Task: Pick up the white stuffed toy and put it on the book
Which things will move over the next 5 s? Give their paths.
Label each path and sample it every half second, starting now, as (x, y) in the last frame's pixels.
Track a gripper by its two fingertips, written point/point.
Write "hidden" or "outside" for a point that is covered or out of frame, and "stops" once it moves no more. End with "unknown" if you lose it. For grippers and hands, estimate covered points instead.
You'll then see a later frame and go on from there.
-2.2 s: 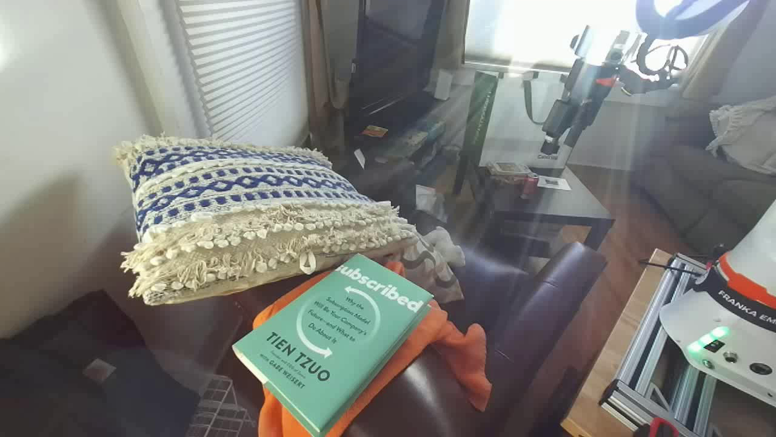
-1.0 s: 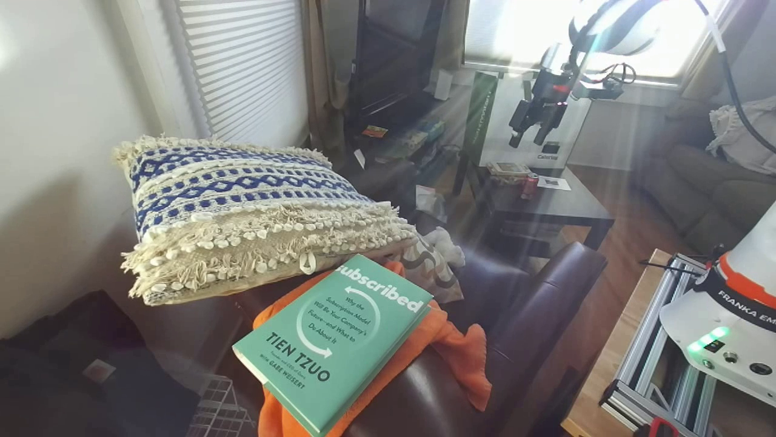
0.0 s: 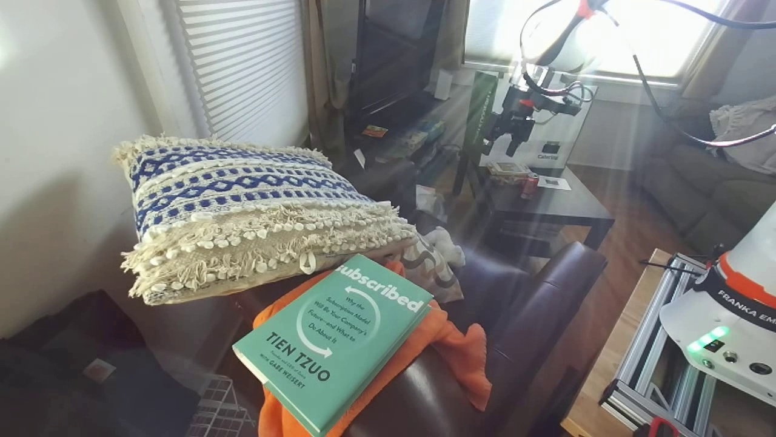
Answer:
white stuffed toy: (444, 249) (444, 249) (444, 249) (444, 249) (444, 249) (444, 249) (444, 250) (444, 251) (451, 235) (461, 210) (466, 182)
gripper: (509, 155)/(487, 155) (480, 184)/(459, 183) (474, 216)/(453, 218) (471, 238)/(450, 242) (465, 240)/(445, 243) (463, 244)/(444, 249) (461, 250)/(445, 255) (455, 253)/(450, 255) (459, 237)/(456, 238) (472, 212)/(469, 213) (480, 182)/(479, 184)

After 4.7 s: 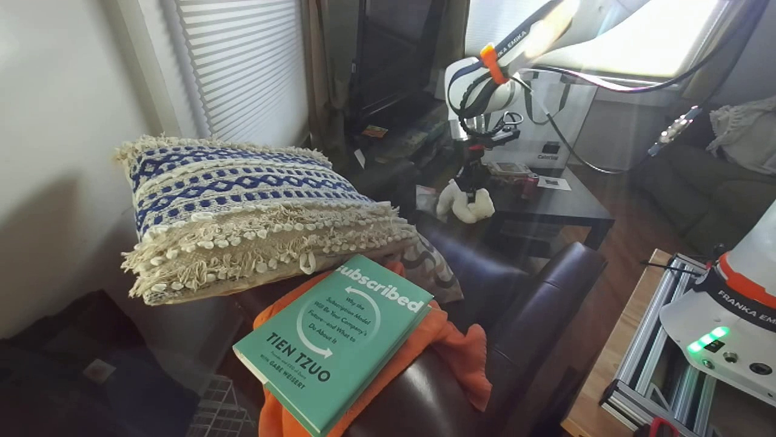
white stuffed toy: (464, 202) (465, 174) (444, 160) (406, 183) (382, 200) (355, 220) (336, 240) (333, 252) (333, 252) (333, 252) (325, 251)
gripper: (476, 203)/(474, 205) (480, 170)/(479, 173) (460, 154)/(462, 157) (424, 176)/(427, 178) (415, 180)/(418, 183) (371, 211)/(376, 215) (350, 219)/(358, 222) (353, 219)/(362, 221) (352, 222)/(361, 223) (352, 222)/(361, 223) (347, 216)/(355, 218)

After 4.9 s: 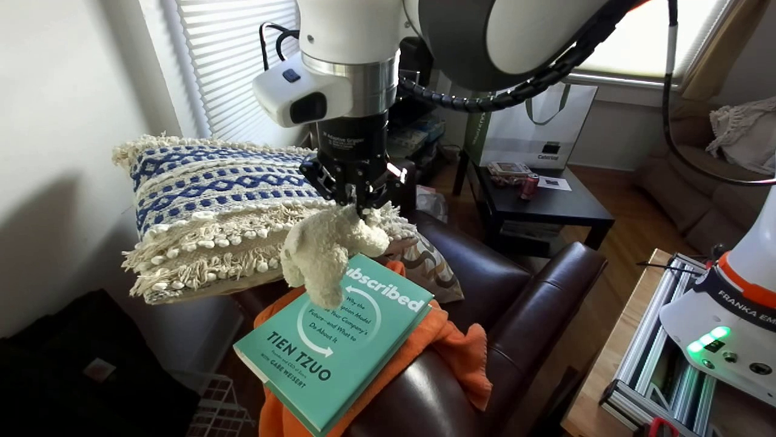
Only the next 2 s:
white stuffed toy: (330, 249) (313, 257) (319, 283) (327, 309) (333, 307)
gripper: (350, 219)/(358, 220) (334, 225)/(342, 226) (336, 255)/(345, 255) (347, 273)/(356, 272) (354, 265)/(395, 265)

